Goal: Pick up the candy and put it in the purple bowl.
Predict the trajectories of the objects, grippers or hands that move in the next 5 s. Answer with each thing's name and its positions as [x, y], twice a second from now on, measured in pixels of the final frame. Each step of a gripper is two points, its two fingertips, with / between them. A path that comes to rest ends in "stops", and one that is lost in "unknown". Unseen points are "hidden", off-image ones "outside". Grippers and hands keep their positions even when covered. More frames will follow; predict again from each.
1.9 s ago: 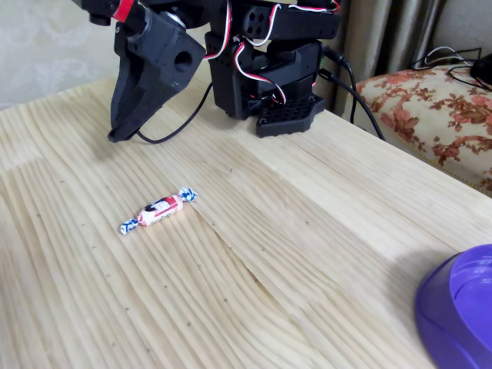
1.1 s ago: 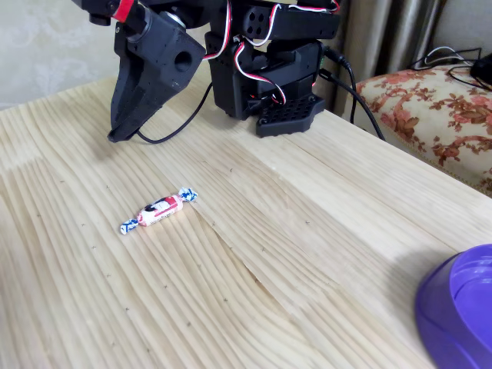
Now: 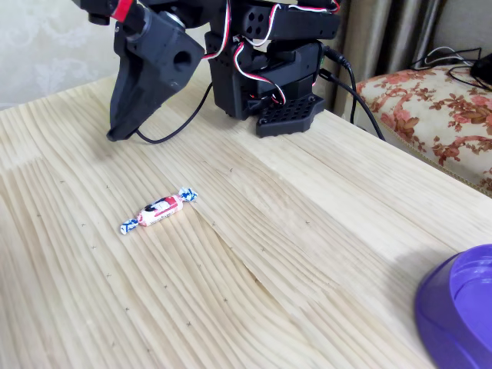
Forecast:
black robot gripper: [116, 139]/[111, 135] [116, 139]/[111, 135] [114, 136]/[108, 132] [103, 123]/[96, 118] [92, 109]/[84, 104] [92, 103]/[81, 97] [136, 129]/[116, 116] [172, 155]/[143, 134] [179, 181]/[146, 144] [182, 206]/[147, 158] [180, 223]/[146, 175]

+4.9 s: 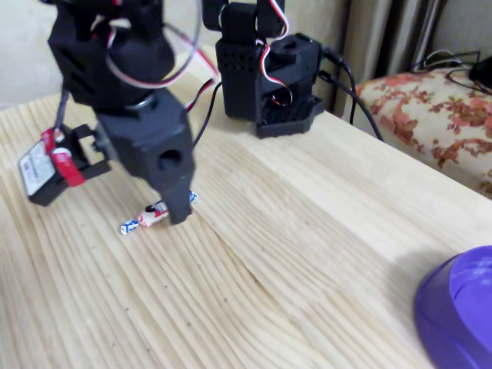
wrapped candy: [160, 211] [160, 211] [160, 211] [159, 210] [158, 209] [156, 208] [142, 208] [123, 165] [97, 58] hidden hidden
black robot gripper: [180, 222]/[146, 174] [180, 227]/[146, 179] [179, 232]/[146, 185] [178, 231]/[150, 191] [176, 225]/[156, 197] [174, 220]/[163, 203] [158, 215]/[148, 200] [137, 170]/[128, 157] [106, 65]/[100, 52] outside outside

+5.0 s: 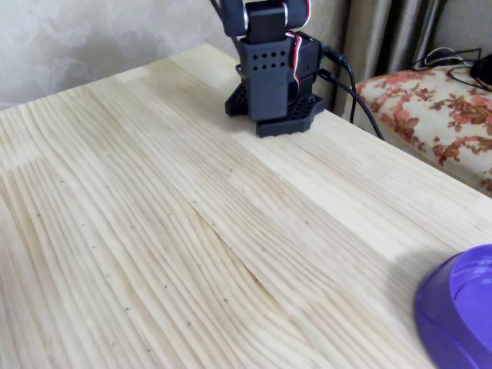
black robot gripper: outside outside outside outside outside outside outside outside [115, 91]/[108, 86] [120, 118]/[114, 113] [124, 139]/[118, 135]

